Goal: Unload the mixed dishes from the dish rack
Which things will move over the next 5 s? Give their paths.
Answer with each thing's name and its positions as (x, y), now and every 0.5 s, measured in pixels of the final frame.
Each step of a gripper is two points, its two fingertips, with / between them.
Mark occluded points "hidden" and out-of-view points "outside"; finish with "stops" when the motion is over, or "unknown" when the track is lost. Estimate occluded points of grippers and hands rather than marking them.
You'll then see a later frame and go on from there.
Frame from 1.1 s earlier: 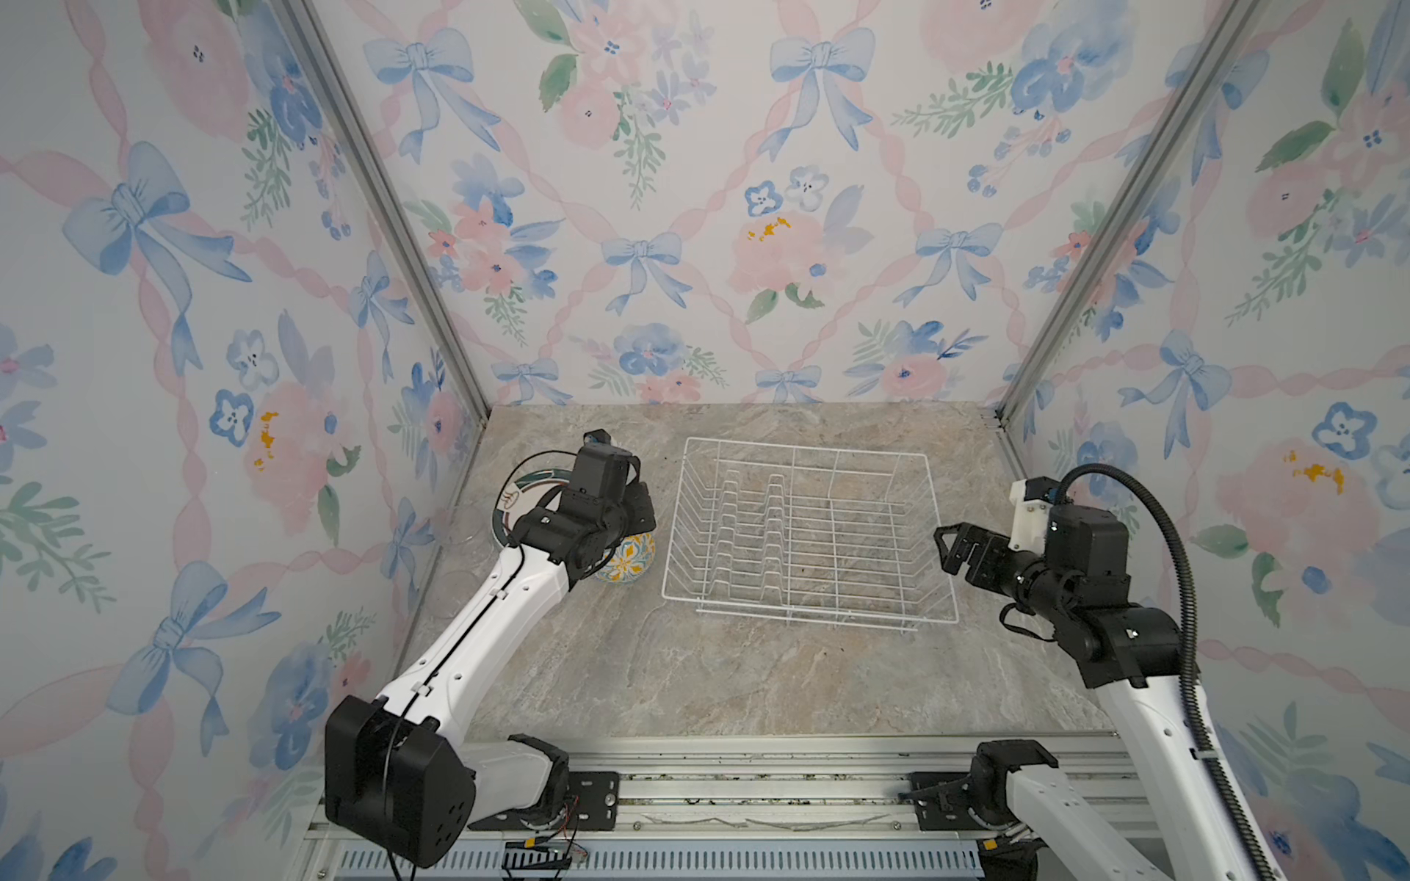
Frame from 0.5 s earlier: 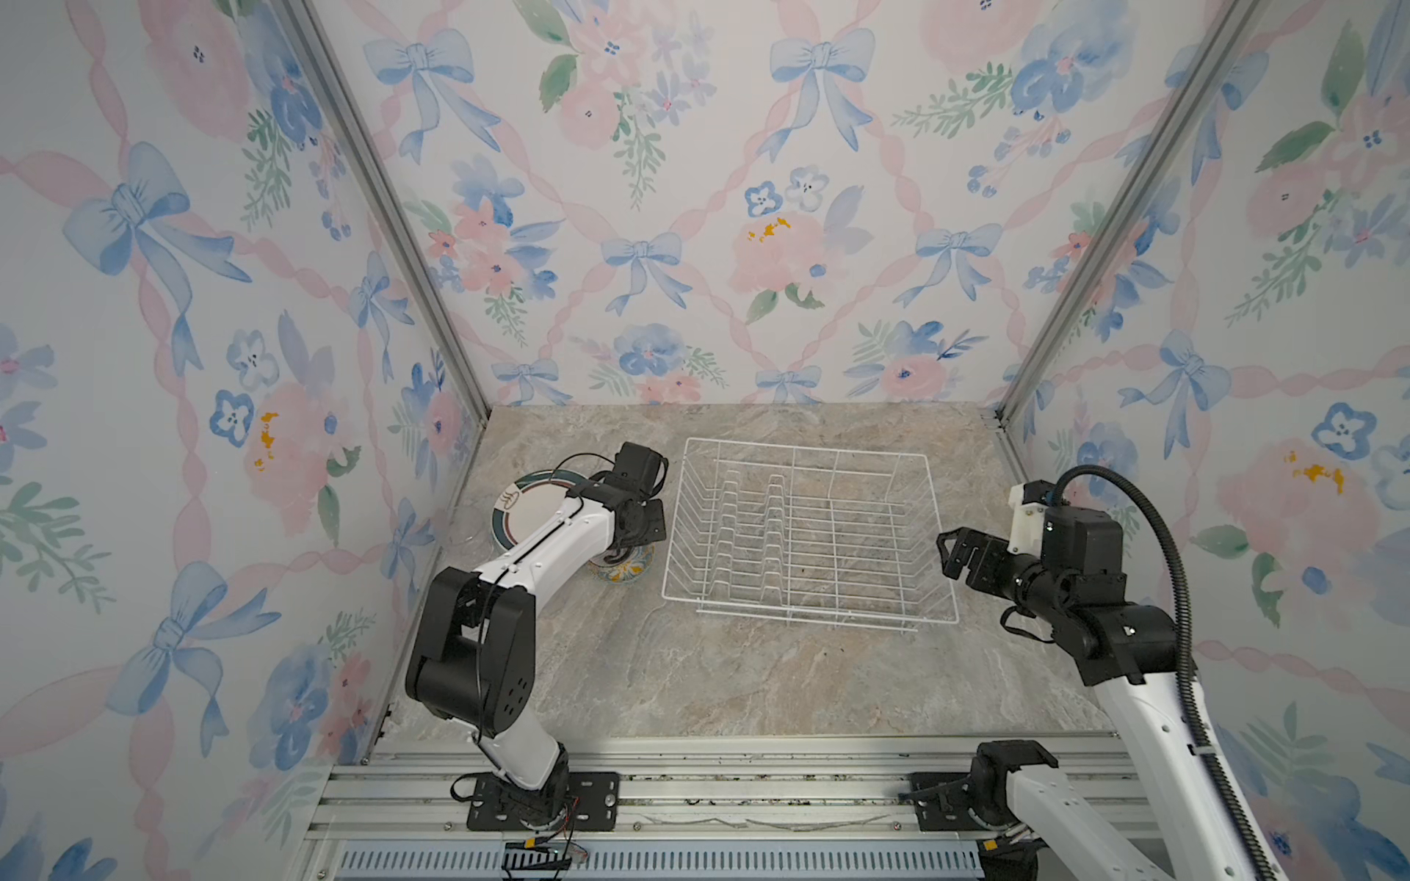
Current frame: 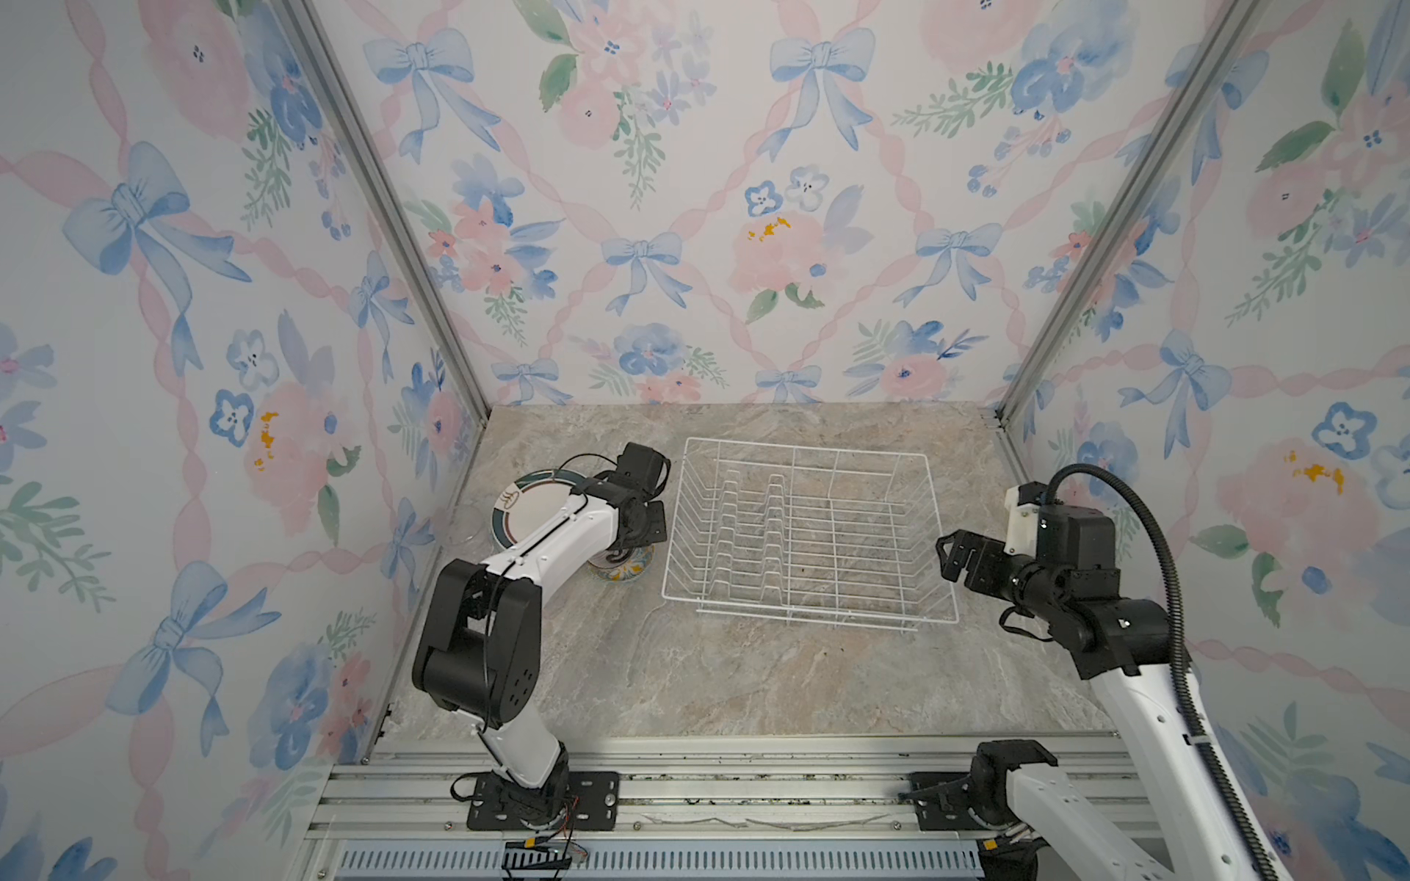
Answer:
white wire dish rack: (806, 531) (806, 531) (806, 531) (806, 531) (806, 531) (806, 531) (806, 531) (803, 530) (786, 529) stops
robot's left gripper: (639, 533)/(642, 533) (638, 540)/(651, 539) (607, 527)/(660, 520) (551, 536)/(612, 520) (525, 550)/(587, 533) (520, 553)/(581, 537) (517, 557)/(576, 542) (529, 543)/(586, 533) (536, 536)/(593, 530) (546, 537)/(602, 536) (560, 529)/(615, 536)
robot's right gripper: (939, 543)/(997, 560) (938, 544)/(995, 561) (939, 543)/(997, 560) (980, 558)/(1040, 584) (988, 560)/(1047, 591) (984, 557)/(1040, 588) (970, 540)/(1024, 567) (964, 536)/(1019, 560) (937, 526)/(994, 539) (924, 524)/(980, 534) (925, 524)/(981, 533)

